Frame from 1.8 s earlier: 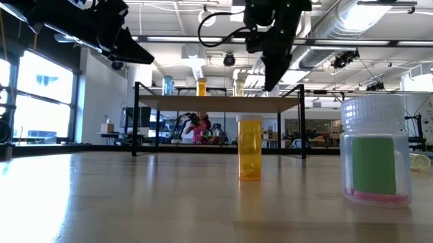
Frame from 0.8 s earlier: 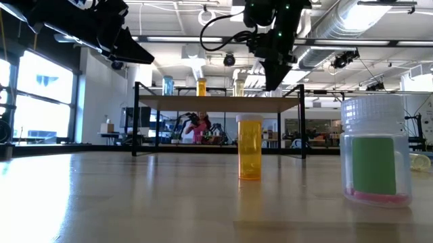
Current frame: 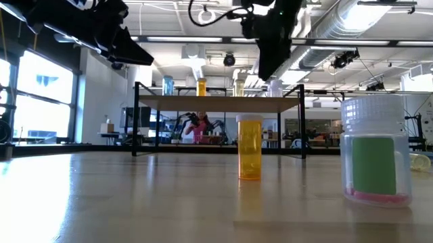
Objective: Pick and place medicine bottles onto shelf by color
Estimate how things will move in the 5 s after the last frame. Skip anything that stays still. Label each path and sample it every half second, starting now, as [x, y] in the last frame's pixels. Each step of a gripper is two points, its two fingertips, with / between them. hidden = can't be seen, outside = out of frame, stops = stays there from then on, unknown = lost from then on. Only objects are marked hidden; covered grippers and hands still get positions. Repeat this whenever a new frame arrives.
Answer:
orange pill bottle with white cap: [250, 147] [250, 147] [250, 147] [250, 147] [249, 147] [248, 147] [247, 147] [247, 147] [246, 147] [218, 121] [188, 84]
robot's left gripper: [152, 63]/[153, 61] [147, 72]/[149, 67] stops
robot's right gripper: [261, 79]/[264, 81] [252, 61]/[247, 68] [261, 73]/[248, 81] [258, 42]/[239, 54] [250, 86]/[232, 91] [255, 111]/[237, 112] [258, 117]/[241, 120] [256, 141]/[239, 141] [250, 137]/[237, 137] [229, 118]/[222, 119] [180, 73]/[180, 75]

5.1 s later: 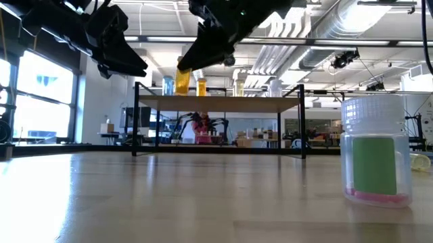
orange pill bottle with white cap: [183, 77] [193, 66] [200, 70] [201, 85] stops
robot's left gripper: [146, 74]/[147, 68] [143, 79]/[143, 74] [143, 79]/[143, 74] [143, 79]/[143, 74] [143, 79]/[143, 74] [142, 80]/[143, 75] [139, 84]/[140, 79] [139, 84]/[139, 79] [140, 82]/[140, 76] [142, 77]/[141, 69] [141, 74]/[139, 66]
robot's right gripper: [180, 69]/[181, 72] [190, 59]/[192, 60] [199, 68]/[201, 70] [197, 81]/[200, 83] [196, 80]/[200, 82] [202, 66]/[205, 68] [218, 50]/[219, 55] [248, 47]/[246, 53] [293, 80]/[291, 80] [370, 79]/[369, 82] outside

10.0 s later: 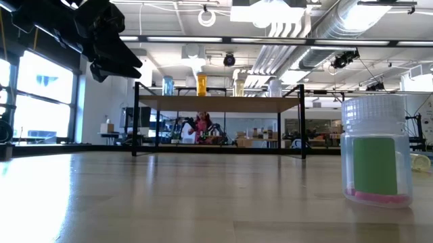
blue pill bottle: hidden hidden hidden hidden [226, 32] [201, 36] [197, 42] [196, 42] [197, 43] [199, 45] [201, 47]
robot's left gripper: [140, 76]/[141, 67] [141, 75]/[141, 67] [141, 75]/[140, 67] [144, 68]/[140, 62] [153, 39]/[145, 30] [155, 36]/[145, 26] [181, 31]/[175, 19] [193, 39]/[192, 28] [199, 29]/[197, 17] [205, 40]/[204, 28] [205, 37]/[204, 29]
robot's right gripper: outside outside [402, 52]/[403, 56] [292, 33]/[295, 37] [225, 39]/[228, 43] [197, 39]/[201, 44] [194, 46]/[197, 50] [194, 47]/[196, 50] [194, 47]/[196, 50] [196, 49]/[198, 52] [200, 53]/[202, 56]

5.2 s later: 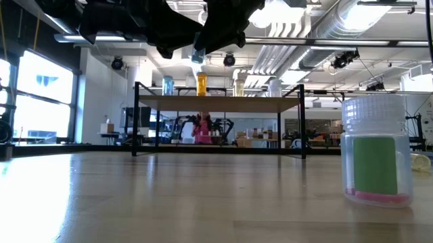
blue pill bottle: [200, 47] [198, 45] [198, 45] [198, 45] [199, 45] [177, 44] [165, 63] [164, 74] [164, 83] [169, 76] [172, 73]
robot's left gripper: [205, 38]/[204, 30] [205, 36]/[203, 28] [205, 35]/[203, 30] [204, 34]/[203, 29] [204, 36]/[203, 31] [181, 34]/[182, 31] [165, 54]/[167, 52] [165, 71]/[169, 69] [165, 76]/[168, 75] [167, 75]/[170, 73] [175, 59]/[179, 58]
robot's right gripper: [197, 49]/[200, 53] [196, 48]/[198, 52] [196, 48]/[198, 51] [196, 46]/[200, 54] [211, 38]/[215, 47] [219, 27]/[221, 36] stops

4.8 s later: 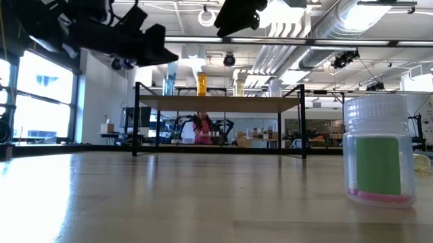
blue pill bottle: [173, 68] [170, 81] [164, 84] [165, 85] [166, 85] [165, 85] stops
robot's left gripper: [173, 60]/[177, 59] [173, 71]/[177, 69] [164, 77]/[169, 76] [165, 80]/[169, 79] [164, 81]/[170, 79] [162, 78]/[169, 76] [163, 72]/[171, 70] [161, 60]/[169, 57] [154, 40]/[160, 36] [151, 31]/[151, 23] [145, 19]/[141, 8]
robot's right gripper: [217, 27]/[219, 36] [219, 29]/[221, 37] [219, 29]/[221, 37] [219, 29]/[221, 37] [219, 28]/[221, 37] [219, 28]/[221, 37] [219, 28]/[221, 37] [219, 28]/[221, 37] [234, 29]/[235, 38] [271, 33]/[264, 43] [315, 49]/[295, 63]

